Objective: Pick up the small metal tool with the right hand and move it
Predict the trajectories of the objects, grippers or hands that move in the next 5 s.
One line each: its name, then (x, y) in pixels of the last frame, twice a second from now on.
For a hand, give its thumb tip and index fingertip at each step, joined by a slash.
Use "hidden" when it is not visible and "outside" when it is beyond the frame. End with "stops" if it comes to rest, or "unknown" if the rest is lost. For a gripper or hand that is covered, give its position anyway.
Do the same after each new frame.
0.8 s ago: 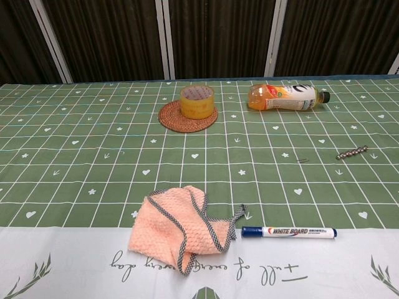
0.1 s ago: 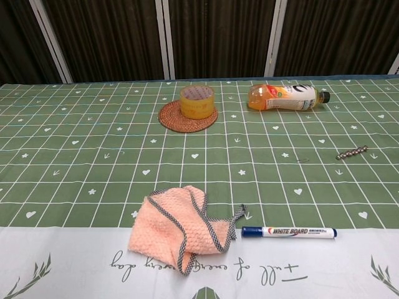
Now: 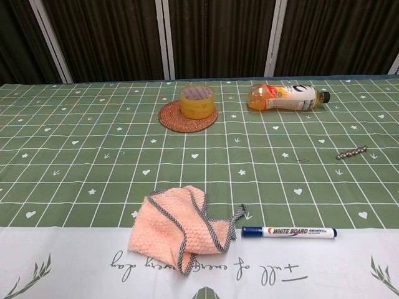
metal bead stick: (352, 153) (352, 153) (352, 153) (352, 153) (352, 153) (352, 153) (352, 153) (352, 153) (351, 153) (348, 144) (338, 127)
right robot hand: outside (390, 155)/(381, 123) (361, 153)/(359, 133) (350, 157)/(350, 142) (342, 160)/(342, 149) (340, 160)/(340, 151) (339, 159)/(339, 153) (338, 160)/(337, 154) (336, 157)/(336, 152) (331, 143)/(334, 139) (322, 118)/(326, 114)

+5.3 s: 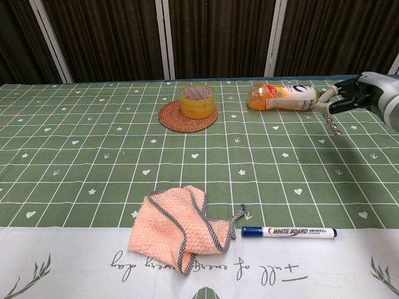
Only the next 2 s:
metal bead stick: (330, 121) (309, 117) (299, 131) (294, 138) (299, 135)
right robot hand: (315, 107)/(320, 103) (301, 100)/(304, 98) (290, 112)/(294, 110) (286, 119)/(290, 117) (291, 117)/(295, 115)

